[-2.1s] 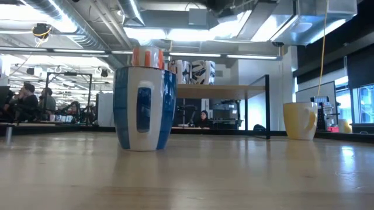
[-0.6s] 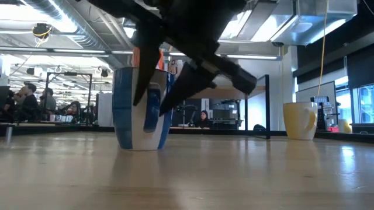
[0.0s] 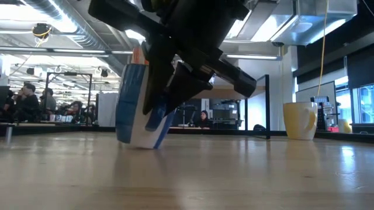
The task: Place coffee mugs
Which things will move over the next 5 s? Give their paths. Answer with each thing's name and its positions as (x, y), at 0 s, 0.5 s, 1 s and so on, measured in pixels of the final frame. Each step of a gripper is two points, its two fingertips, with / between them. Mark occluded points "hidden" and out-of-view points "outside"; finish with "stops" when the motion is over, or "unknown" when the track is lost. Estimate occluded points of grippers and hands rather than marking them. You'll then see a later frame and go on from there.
blue and white striped mug: (146, 107) (158, 79) (169, 52) (178, 32) (175, 42) (174, 53) (175, 62) (174, 64) stops
robot's right gripper: (147, 111)/(152, 113) (144, 72)/(149, 74) (171, 43)/(174, 43) (185, 32)/(188, 33) (186, 44)/(188, 45) (180, 49)/(182, 50) (179, 63)/(181, 64) (176, 64)/(180, 66) (173, 66)/(182, 68) (174, 54)/(188, 57) (206, 11)/(221, 15)

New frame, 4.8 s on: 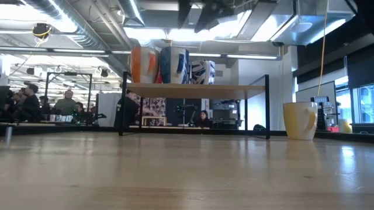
yellow and white mug: (300, 121) (300, 121) (300, 121) (300, 121) (300, 121) (300, 121) (298, 121) (298, 119) (299, 114) (285, 100) (247, 70)
robot's right gripper: (179, 29)/(193, 34) (239, 23)/(255, 26) (304, 73)/(323, 72) (308, 99)/(327, 99) (302, 112)/(320, 113) (304, 114)/(315, 115) (309, 118)/(312, 118) (310, 107)/(312, 107) (318, 98)/(320, 98) (319, 84)/(321, 84) (268, 52)/(268, 52)

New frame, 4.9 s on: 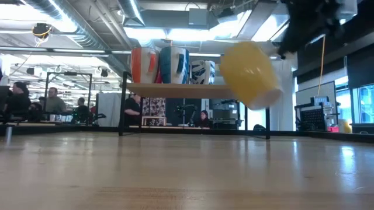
yellow and white mug: (253, 75) (220, 52) (188, 30) hidden hidden hidden (180, 79) (177, 87) (174, 96) (172, 98) (164, 79)
robot's left gripper: outside outside outside outside outside outside outside outside (139, 25)/(140, 16) (144, 65)/(146, 56) (148, 80)/(151, 73)
robot's right gripper: (278, 56)/(279, 56) (226, 38)/(226, 38) (212, 36)/(212, 36) (198, 11)/(198, 11) outside (190, 39)/(190, 39) (208, 78)/(208, 78) (206, 100)/(206, 100) (203, 95)/(203, 95) (201, 93)/(201, 93) (195, 77)/(195, 77)

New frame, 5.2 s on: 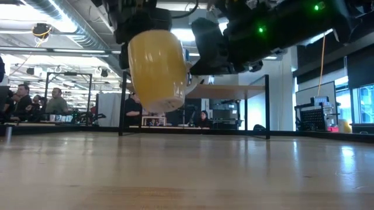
yellow and white mug: (161, 71) (151, 52) (141, 34) (131, 15) (131, 6) (131, 7) (147, 13) (187, 26) (207, 42) (213, 57) (209, 63)
robot's left gripper: (152, 77)/(154, 69) (150, 73)/(150, 72) (142, 68)/(142, 68) (141, 28)/(140, 27) (145, 12)/(144, 11) (145, 14)/(145, 14) (150, 17)/(146, 13) outside outside outside outside
robot's right gripper: (192, 72)/(192, 72) (182, 62)/(182, 62) (168, 31)/(181, 47) outside outside/(168, 5) outside/(158, 2) (159, 4)/(160, 7) (202, 10)/(203, 12) (227, 36)/(228, 37) (224, 51)/(226, 52) (219, 61)/(221, 62)

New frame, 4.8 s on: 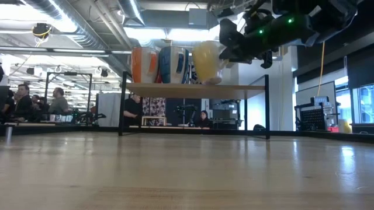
robot's right gripper: (220, 58)/(221, 59) (218, 63)/(220, 64) (219, 64)/(221, 65) (214, 65)/(217, 66) (211, 66)/(216, 68) (208, 60)/(216, 65) (206, 54)/(213, 59) (204, 52)/(211, 59) (204, 54)/(211, 60) (207, 50)/(214, 56) (199, 5)/(203, 17)

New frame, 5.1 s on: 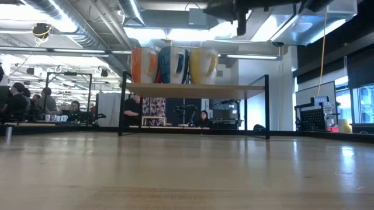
robot's left gripper: outside outside outside outside outside (87, 22)/(87, 22) (90, 21)/(90, 21) stops
robot's right gripper: outside/(203, 11) outside outside outside outside (270, 13)/(270, 13) (271, 6)/(271, 7) stops

